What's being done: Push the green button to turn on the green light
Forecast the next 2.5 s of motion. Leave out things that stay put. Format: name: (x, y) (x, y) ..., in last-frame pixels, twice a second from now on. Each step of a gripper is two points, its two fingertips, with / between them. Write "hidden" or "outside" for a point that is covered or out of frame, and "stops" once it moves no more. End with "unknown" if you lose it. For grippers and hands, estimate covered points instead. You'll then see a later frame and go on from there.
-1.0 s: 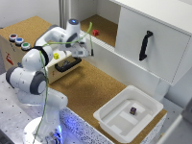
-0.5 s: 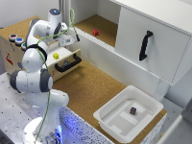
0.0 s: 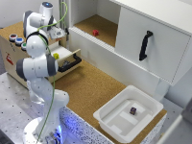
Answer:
gripper: (48, 36)/(38, 39) (41, 35)/(31, 37) (33, 36)/(28, 38) (27, 38)/(27, 38) (27, 40)/(27, 40) (35, 38)/(33, 39)

